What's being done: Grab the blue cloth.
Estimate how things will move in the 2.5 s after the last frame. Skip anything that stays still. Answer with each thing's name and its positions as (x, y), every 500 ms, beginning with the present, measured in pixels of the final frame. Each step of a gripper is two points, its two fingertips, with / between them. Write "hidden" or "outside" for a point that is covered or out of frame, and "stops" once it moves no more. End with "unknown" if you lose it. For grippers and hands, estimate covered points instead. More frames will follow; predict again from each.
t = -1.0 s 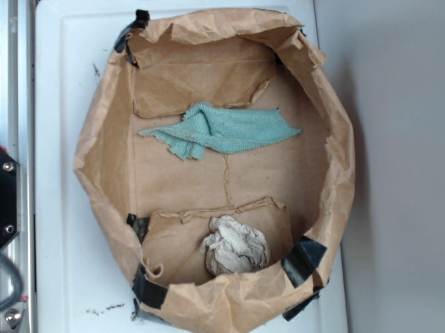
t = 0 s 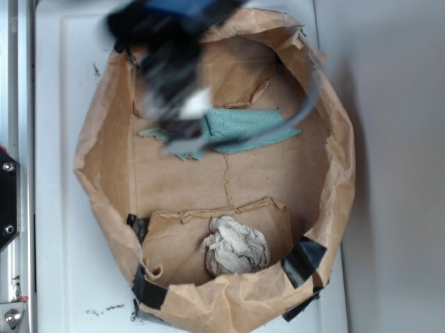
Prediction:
blue cloth: (219, 131) (219, 131) (219, 131) (219, 132) (203, 141) (164, 159)
crumpled white paper ball: (236, 247) (236, 247) (236, 247) (236, 247) (232, 245) (221, 241)
black robot gripper: (182, 133)/(165, 105) (219, 92)/(213, 64) (210, 156)/(213, 114) (201, 145)/(205, 116) (181, 140)/(184, 129) (137, 147)/(141, 137)

